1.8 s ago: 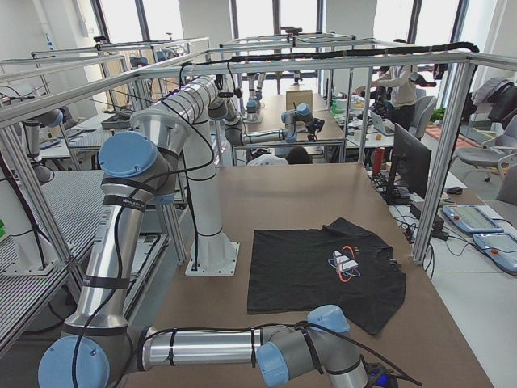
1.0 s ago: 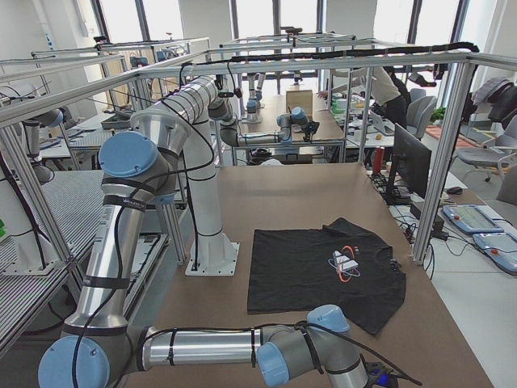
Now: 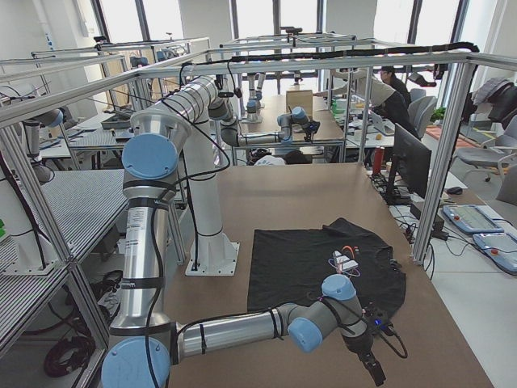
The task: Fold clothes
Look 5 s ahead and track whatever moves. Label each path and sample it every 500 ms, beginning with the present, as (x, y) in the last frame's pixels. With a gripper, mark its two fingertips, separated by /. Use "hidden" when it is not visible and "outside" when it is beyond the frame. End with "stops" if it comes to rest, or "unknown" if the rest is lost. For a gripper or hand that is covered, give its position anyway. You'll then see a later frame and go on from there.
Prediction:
right gripper: (378, 386)/(385, 380) (374, 370)/(380, 365) (370, 354)/(375, 350) (369, 343)/(373, 340) (371, 339)/(375, 336) (374, 335)/(377, 332) (373, 325)/(377, 323) (365, 302)/(368, 300) (357, 279)/(359, 278) stops
left gripper: (307, 142)/(310, 141) (307, 142)/(311, 141) (308, 142)/(311, 141) (308, 142)/(311, 141) (308, 142)/(311, 141) (308, 142)/(312, 141) (309, 142)/(312, 141) (308, 142)/(311, 141) (308, 142)/(311, 141) (312, 154)/(315, 153) (316, 168)/(320, 166)

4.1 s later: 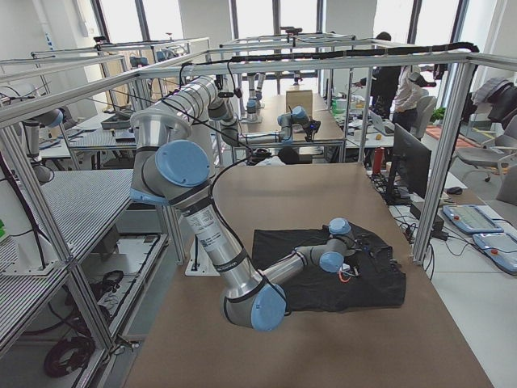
right gripper: (355, 276)/(358, 275) (355, 279)/(358, 277) (355, 281)/(358, 279) (352, 282)/(355, 280) (344, 281)/(347, 279) (338, 280)/(341, 278) stops
left gripper: (308, 142)/(311, 141) (312, 156)/(316, 155) (317, 169)/(320, 168) (323, 185)/(326, 183) (330, 204)/(333, 201) (336, 218)/(339, 216) (338, 219)/(340, 216) (340, 219)/(342, 216) stops

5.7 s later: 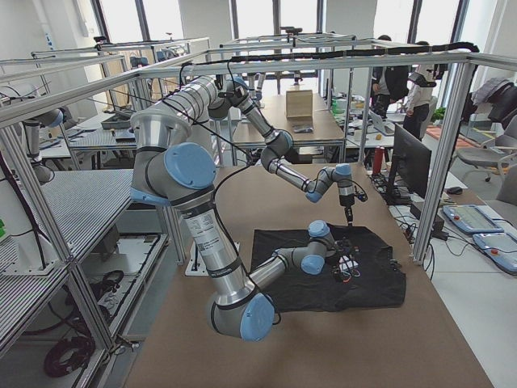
right gripper: (337, 283)/(343, 280) (337, 283)/(343, 280) (337, 283)/(343, 280) (337, 283)/(343, 280) (336, 283)/(341, 279) (331, 283)/(337, 280) (325, 285)/(330, 282) (291, 296)/(295, 292) (250, 309)/(252, 304) (245, 310)/(246, 306) (245, 310)/(246, 306)
left gripper: (350, 226)/(351, 226) (345, 230)/(347, 229) (341, 234)/(343, 233) (332, 234)/(335, 232) (324, 231)/(327, 229) (320, 230)/(323, 227) (314, 228)/(316, 226) (304, 223)/(306, 221) (292, 217)/(295, 214) (289, 217)/(292, 214) (287, 217)/(291, 215)

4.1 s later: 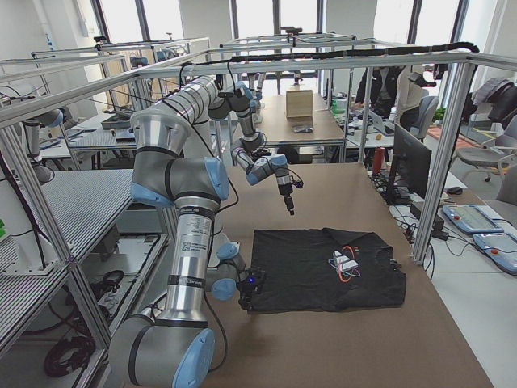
left gripper: (291, 216)/(294, 213) (289, 217)/(292, 214) (287, 217)/(290, 215) (285, 218)/(289, 216) (265, 226)/(267, 223) (258, 229)/(260, 226) (254, 231)/(256, 228) (253, 232)/(255, 230) (253, 232)/(254, 230) (253, 231)/(255, 230) (253, 227)/(255, 225)

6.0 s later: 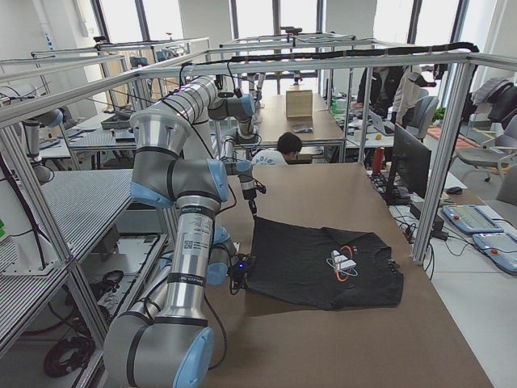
black printed T-shirt: (322, 266) (326, 266) (330, 267) (340, 267) (351, 268) stops
right gripper: (244, 289)/(246, 287) (251, 281)/(253, 279) (258, 272)/(261, 270) (303, 277)/(306, 275) (354, 283)/(358, 282) (370, 288)/(374, 287) (384, 293)/(387, 292) (379, 290)/(383, 287) (369, 287)/(375, 285) (330, 296)/(335, 292) (315, 305)/(320, 301)
left gripper: (254, 217)/(256, 216) (265, 215)/(267, 214) (275, 213)/(277, 211) (301, 209)/(303, 207) (330, 204)/(333, 202) (342, 210)/(344, 208) (352, 216)/(355, 214) (354, 216)/(358, 214) stops

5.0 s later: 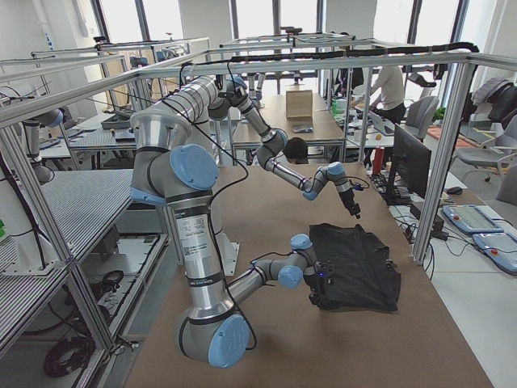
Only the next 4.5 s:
black printed T-shirt: (355, 268) (355, 268) (355, 268) (355, 268) (352, 268) (338, 268) (312, 273) (287, 278) stops
right gripper: (314, 306)/(319, 302) (316, 306)/(320, 303) (317, 307)/(320, 304) (318, 306)/(320, 303) (312, 299)/(315, 298) (288, 281)/(291, 279) (259, 275)/(262, 273) (231, 270)/(236, 268) (237, 271)/(242, 269) (242, 272)/(247, 270)
left gripper: (355, 217)/(359, 217) (354, 217)/(359, 217) (354, 217)/(359, 217) (353, 216)/(358, 216) (352, 216)/(357, 216) (352, 216)/(357, 216) (349, 216)/(355, 216) (346, 216)/(351, 216) (330, 218)/(337, 219) (317, 220)/(324, 221)

